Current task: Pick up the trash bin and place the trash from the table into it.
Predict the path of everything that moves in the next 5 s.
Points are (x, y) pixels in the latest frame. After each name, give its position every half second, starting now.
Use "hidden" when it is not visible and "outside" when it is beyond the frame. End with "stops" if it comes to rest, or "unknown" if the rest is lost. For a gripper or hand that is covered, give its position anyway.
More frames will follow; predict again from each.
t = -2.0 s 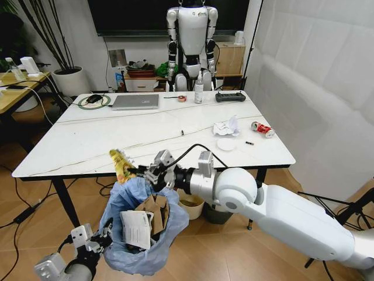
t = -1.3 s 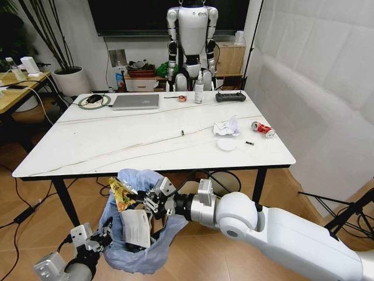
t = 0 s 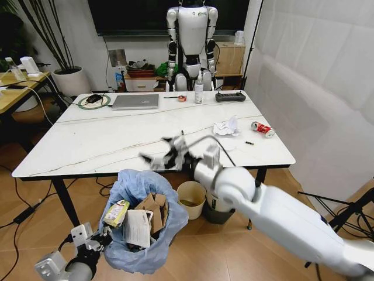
small black battery: (182, 133) hidden hidden hidden (182, 133) (182, 133) (182, 133) (179, 132) (171, 128) (156, 133) (135, 165)
robot's right gripper: (159, 143) (178, 121) (182, 126) (177, 129) (184, 133) (188, 134) (186, 134) (182, 136) (175, 132) (158, 135) (146, 177)

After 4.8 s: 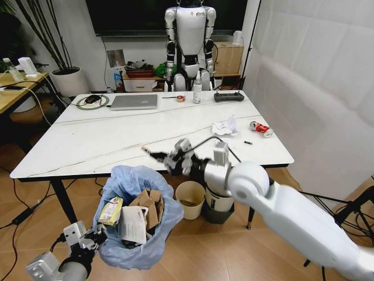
trash bin with blue liner: (138, 218) (139, 218) (139, 218) (140, 218) (143, 217) (146, 217) (145, 217) (143, 217) stops
yellow snack wrapper: (111, 211) (112, 211) (112, 211) (112, 211) (116, 210) (119, 210) (118, 210) stops
small black battery: (146, 150) (120, 187) (122, 182) hidden hidden hidden hidden hidden hidden hidden hidden
robot's left gripper: (102, 220) (104, 220) (104, 220) (104, 220) (108, 220) (111, 218) (109, 219) stops
robot's right gripper: (155, 159) (133, 193) (134, 188) (136, 184) (198, 130) (254, 131) (251, 139) (251, 144) stops

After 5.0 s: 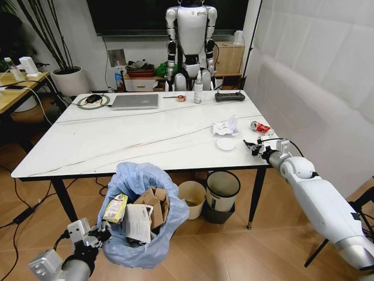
small black battery: (247, 142) (208, 121) (148, 150) (131, 170) hidden hidden hidden hidden hidden hidden hidden
round white lid: (226, 144) (226, 144) (226, 144) (226, 144) (226, 144) hidden (226, 144) (226, 144) (226, 144) (223, 140) (205, 129)
robot's right gripper: (249, 144) (212, 124) (153, 159) (142, 171) (146, 166) (187, 134) (215, 140) (219, 143) (218, 144) (221, 146) (203, 129)

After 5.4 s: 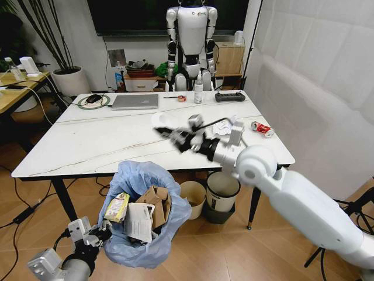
round white lid: (164, 122) (143, 149) (128, 170) (133, 173) (126, 186) (120, 196) (122, 197) (124, 198) stops
robot's right gripper: (162, 131) (129, 173) (127, 178) (133, 178) (135, 176) (143, 160) (192, 127) (248, 124) (260, 142) (257, 146) (257, 147)

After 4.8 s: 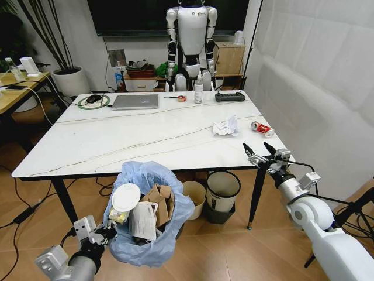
trash bin with blue liner: (148, 214) (149, 214) (150, 214) (150, 214) (149, 214) (146, 215) (143, 217) (143, 217) (141, 214) stops
yellow snack wrapper: (121, 210) (122, 210) (122, 210) (122, 210) (121, 210) (118, 212) (116, 213) (115, 212) (113, 210) stops
round white lid: (126, 197) (127, 198) (127, 198) (127, 198) (126, 198) (124, 199) (121, 200) (120, 200) (118, 198) stops
crushed red soda can: (263, 129) (263, 129) (260, 129) (255, 129) (253, 129) stops
robot's left gripper: (113, 216) (114, 216) (114, 217) (114, 217) (114, 217) (110, 219) (107, 221) (106, 218) (105, 217) stops
robot's right gripper: (257, 146) (259, 147) (259, 147) (259, 147) (259, 146) (251, 135) (246, 126) (261, 130) (260, 130) (259, 131) (257, 131)

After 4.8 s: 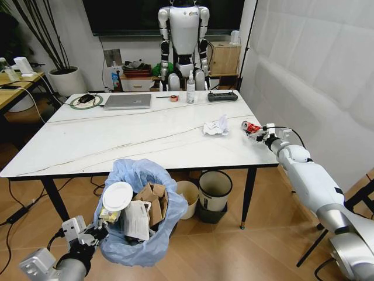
trash bin with blue liner: (141, 213) (141, 213) (141, 212) (141, 212) (141, 212) (140, 211) (138, 207) (133, 205) (132, 205) (132, 210) (132, 213)
yellow snack wrapper: (112, 208) (112, 208) (113, 208) (113, 208) (113, 208) (112, 207) (110, 204) (105, 202) (105, 202) (106, 208) (106, 210)
round white lid: (117, 196) (118, 196) (118, 196) (119, 196) (118, 196) (117, 195) (115, 192) (110, 191) (109, 191) (110, 196) (110, 199)
crushed red soda can: (253, 129) (252, 128) (251, 129) (250, 120) (213, 107) (168, 92) (121, 128) (109, 152) (103, 181) (107, 188) (107, 193)
robot's left gripper: (104, 215) (105, 215) (105, 214) (105, 215) (106, 214) (104, 214) (102, 211) (97, 210) (98, 209) (99, 212) (99, 218)
robot's right gripper: (257, 131) (258, 131) (257, 133) (258, 124) (241, 106) (178, 100) (139, 134) (131, 156) (125, 184) (125, 191) (124, 196)

